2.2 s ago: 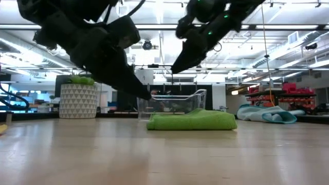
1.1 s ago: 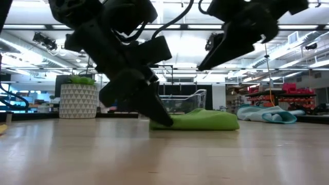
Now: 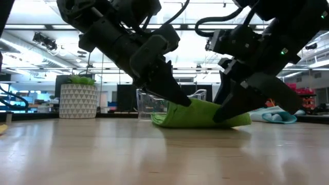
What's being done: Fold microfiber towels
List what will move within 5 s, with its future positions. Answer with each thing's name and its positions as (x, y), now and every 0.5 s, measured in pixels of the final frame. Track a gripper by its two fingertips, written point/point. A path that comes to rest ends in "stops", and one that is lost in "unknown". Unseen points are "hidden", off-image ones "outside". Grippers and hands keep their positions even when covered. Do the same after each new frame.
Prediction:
green microfiber towel: (199, 115) (201, 112) (203, 109) (207, 100) (211, 99) (206, 103) (199, 105) (198, 110) (199, 114) (199, 117) (198, 120)
robot's left gripper: (189, 104)/(189, 104) (188, 95)/(189, 94) (173, 83)/(174, 81) (168, 102)/(169, 102) (152, 115)/(153, 115) (162, 126)/(162, 126) (162, 126)/(162, 126) (162, 126)/(162, 126) (144, 115)/(144, 116) (172, 91)/(172, 91) (169, 119)/(169, 119)
robot's right gripper: (215, 120)/(211, 113) (210, 106)/(210, 105) (217, 109)/(217, 108) (219, 78)/(218, 78) (225, 76)/(224, 76) (199, 80)/(199, 80) (190, 86)/(190, 87) (190, 98)/(188, 98) (198, 69)/(192, 74) (215, 91)/(214, 92) (223, 116)/(223, 117)

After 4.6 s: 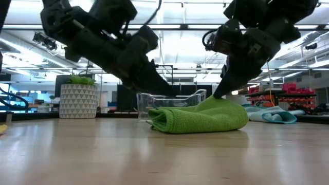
green microfiber towel: (199, 118) (198, 121) (198, 119) (194, 119) (190, 119) (188, 119) (185, 118) (176, 116) (176, 116) (177, 116) (179, 114)
robot's left gripper: (176, 97)/(176, 97) (169, 120)/(169, 120) (169, 119)/(169, 119) (165, 120)/(165, 120) (156, 108)/(156, 108) (175, 93)/(175, 93) (171, 121)/(171, 121) (164, 97)/(164, 98) (163, 111)/(160, 120) (164, 118)/(162, 124) (170, 110)/(170, 110)
robot's right gripper: (215, 96)/(215, 97) (224, 115)/(224, 115) (208, 95)/(208, 95) (207, 117)/(207, 117) (203, 115)/(203, 115) (196, 109)/(196, 109) (197, 110)/(197, 110) (200, 101)/(202, 102) (199, 94)/(201, 94) (197, 92)/(198, 92) (199, 93)/(196, 88)

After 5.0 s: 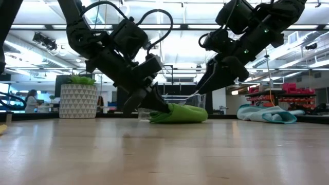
green microfiber towel: (179, 114) (183, 112) (185, 103) (184, 84) (175, 76) (172, 91) (175, 104) (172, 109) (171, 112) stops
robot's left gripper: (170, 110)/(170, 110) (176, 104)/(176, 104) (177, 102)/(177, 103) (162, 83)/(163, 84) (137, 81)/(137, 79) (128, 84)/(127, 82) (129, 80)/(129, 79) stops
robot's right gripper: (199, 93)/(196, 88) (193, 115)/(189, 102) (190, 119)/(188, 114) (187, 85)/(187, 84) (172, 66)/(172, 66) (170, 87)/(170, 87) (174, 100)/(174, 100) (170, 106)/(169, 106) (169, 98)/(169, 97) (165, 102)/(165, 102) (170, 108)/(170, 108)

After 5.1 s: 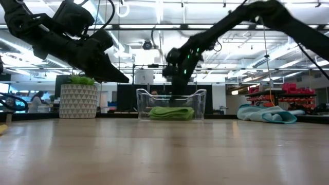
gray waffle-weave towel: hidden hidden hidden hidden hidden (327, 120) (285, 108) (244, 119) stops
robot's left gripper: (129, 81)/(128, 81) (137, 70)/(137, 70) (142, 81)/(142, 81) (142, 81)/(142, 80) (141, 79)/(141, 79) (141, 79)/(141, 79) (149, 73)/(149, 73) (156, 81)/(156, 74) (152, 87)/(153, 80) (143, 103)/(145, 98) (156, 124)/(156, 123)
robot's right gripper: (169, 100)/(169, 100) (179, 67)/(179, 67) (232, 68)/(232, 68) (327, 77)/(328, 82) outside outside (241, 75)/(241, 76) (197, 69)/(196, 75) (234, 97)/(229, 98) (228, 118)/(227, 116) (226, 114)/(226, 113)

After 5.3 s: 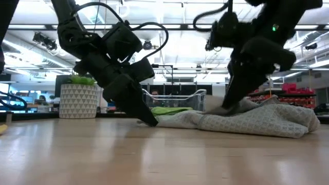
gray waffle-weave towel: (244, 117) (216, 98) (178, 90) (140, 89) (138, 82) (135, 77) (132, 75) (143, 70) (163, 64) (183, 57) (189, 58)
robot's left gripper: (155, 127)/(153, 128) (144, 99)/(144, 99) (134, 52)/(134, 52) (135, 21)/(135, 21) (134, 17)/(134, 17) outside outside outside outside outside outside
robot's right gripper: (225, 106)/(225, 105) (229, 46)/(229, 47) (227, 27)/(228, 28) (224, 28)/(226, 30) (205, 65)/(206, 71) (177, 52)/(173, 59) (153, 28)/(142, 40) (151, 59)/(147, 62) (165, 70)/(165, 70) (202, 15)/(202, 15) outside

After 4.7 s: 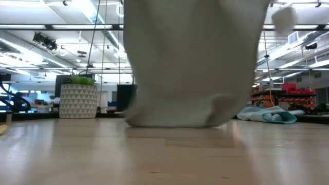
gray waffle-weave towel: (191, 54) (187, 60) (179, 76) (167, 117) (169, 120) (172, 123) (172, 123) (172, 123) (171, 124) (163, 129) (163, 129)
robot's left gripper: outside outside (113, 18)/(113, 18) (107, 73)/(107, 73) (108, 77)/(110, 78) (111, 69)/(106, 64) (109, 113)/(98, 118) (101, 126)/(97, 128) (85, 131)/(83, 131) (77, 104)/(62, 101) (68, 96)/(58, 91)
robot's right gripper: outside outside (204, 30)/(204, 30) (209, 80)/(208, 81) (226, 64)/(220, 72) (276, 101)/(260, 103) (276, 103)/(257, 103) (278, 113)/(264, 113) (283, 132)/(279, 131) (298, 74)/(276, 84) (221, 70)/(215, 80)

